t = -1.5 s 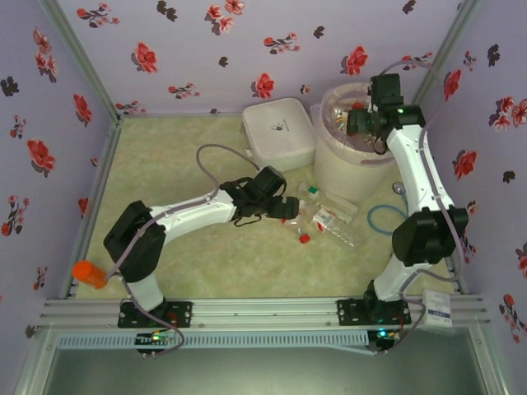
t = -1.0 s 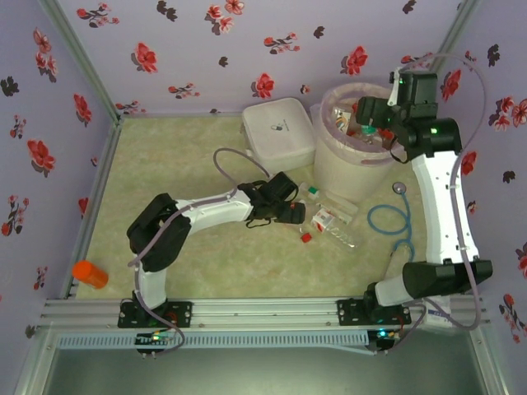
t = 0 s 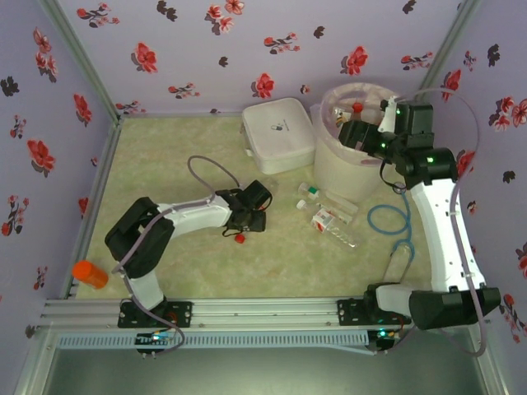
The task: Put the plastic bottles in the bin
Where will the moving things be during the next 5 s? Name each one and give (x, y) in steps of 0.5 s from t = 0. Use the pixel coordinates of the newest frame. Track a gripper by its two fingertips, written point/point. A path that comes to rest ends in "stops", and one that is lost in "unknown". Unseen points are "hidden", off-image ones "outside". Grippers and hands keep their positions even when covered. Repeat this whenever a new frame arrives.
clear bottle with red cap and red label: (257, 209) (260, 193) (264, 177) (268, 161) (393, 97) (396, 121) (382, 137) stops
robot's left gripper: (242, 222)/(258, 223) (234, 188)/(251, 191) (244, 187)/(259, 191) (239, 186)/(264, 193) (235, 185)/(262, 192) (235, 187)/(262, 193) (234, 190)/(261, 195) (239, 192)/(266, 198) (256, 192)/(280, 191) (278, 198)/(299, 185) (291, 216)/(311, 198)
robot's right gripper: (345, 131)/(371, 140) (303, 129)/(326, 134) (267, 137)/(287, 144) (276, 135)/(286, 138) (414, 68)/(438, 72) (402, 82)/(423, 83) (382, 113)/(399, 115) (372, 130)/(388, 132) (369, 122)/(403, 126) (382, 119)/(419, 126) (389, 126)/(426, 136)

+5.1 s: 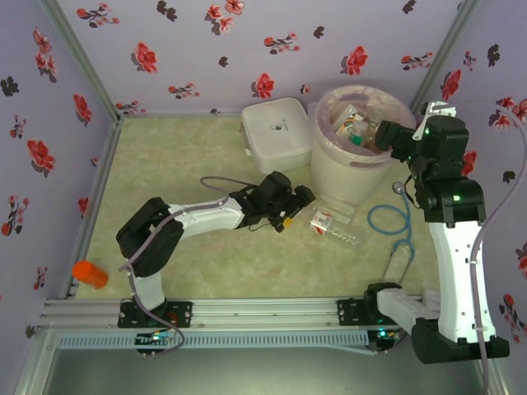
clear bottle with white cap and red-white label: (328, 225) (328, 226) (326, 223) (311, 201) (274, 181) (255, 180) (260, 182) (278, 185) (288, 177) (330, 128) (353, 99)
robot's left gripper: (293, 220)/(313, 201) (305, 228)/(320, 212) (308, 226)/(317, 216) (289, 198)/(297, 189) (251, 176)/(260, 171) (236, 167)/(247, 170) (246, 166)/(255, 173) (266, 167)/(272, 175) (267, 163)/(276, 172) (256, 163)/(274, 178) (251, 169)/(270, 181)
robot's right gripper: (390, 125)/(427, 136) (392, 128)/(430, 139) (396, 136)/(434, 148) (395, 137)/(433, 148) (380, 144)/(417, 150) (349, 150)/(377, 148) (293, 158)/(308, 151) (264, 157)/(276, 149) (266, 149)/(270, 146) (346, 77)/(355, 74) (359, 67)/(369, 66)

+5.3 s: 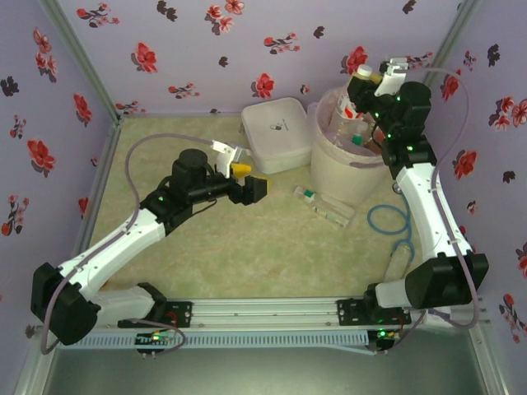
clear bottle with white cap and red-white label: (349, 108) (354, 111) (358, 114) (366, 124) (372, 123) stops
clear square bottle with green neck band: (326, 207) (326, 207) (326, 207) (326, 207) (326, 207) (326, 207) (326, 207) (326, 207) (325, 207) (314, 178) (340, 99)
robot's left gripper: (251, 169)/(270, 180) (253, 171)/(271, 182) (250, 172)/(270, 179) (243, 172)/(264, 180) (240, 176)/(263, 182) (228, 177)/(253, 178) (193, 184)/(219, 177) (186, 190)/(211, 182) (184, 191)/(208, 182) (187, 192)/(209, 181) (189, 189)/(210, 178)
robot's right gripper: (353, 78)/(363, 77) (363, 82)/(373, 84) (375, 80)/(384, 86) (376, 96)/(398, 109) (384, 98)/(416, 109) (318, 149)/(341, 142) (288, 206)/(303, 186) (297, 205)/(308, 187) (299, 199)/(304, 191) (285, 151)/(292, 146) (346, 59)/(356, 58)

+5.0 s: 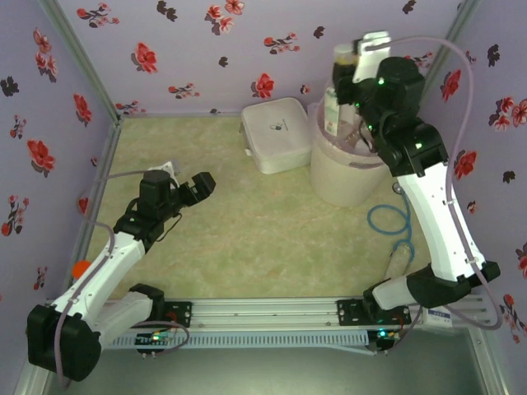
clear bottle with red cap and red label: hidden (385, 139) hidden hidden (385, 139) (385, 139) (385, 139) (385, 135) (384, 126) stops
clear bottle with white cap and red-white label: (374, 122) (374, 122) (377, 122) (380, 123) (380, 123) (380, 123) (380, 123) (378, 118) (377, 109) stops
white bin with plastic liner: (358, 144) (358, 144) (358, 144) (358, 144) (358, 144) (358, 144) (358, 144) (357, 140) (357, 132) stops
robot's left gripper: (189, 189)/(210, 178) (190, 191)/(211, 179) (191, 191)/(212, 179) (192, 192)/(213, 180) (184, 181)/(209, 172) (138, 182)/(169, 174) (130, 193)/(160, 187) (135, 185)/(164, 180) (141, 185)/(169, 181) stops
robot's right gripper: (341, 62)/(351, 61) (363, 64)/(369, 67) (358, 104)/(359, 105) (366, 83)/(379, 89) (366, 123)/(401, 129) (335, 183)/(368, 177) (355, 202)/(387, 204) (359, 193)/(389, 200) (358, 187)/(386, 194) stops

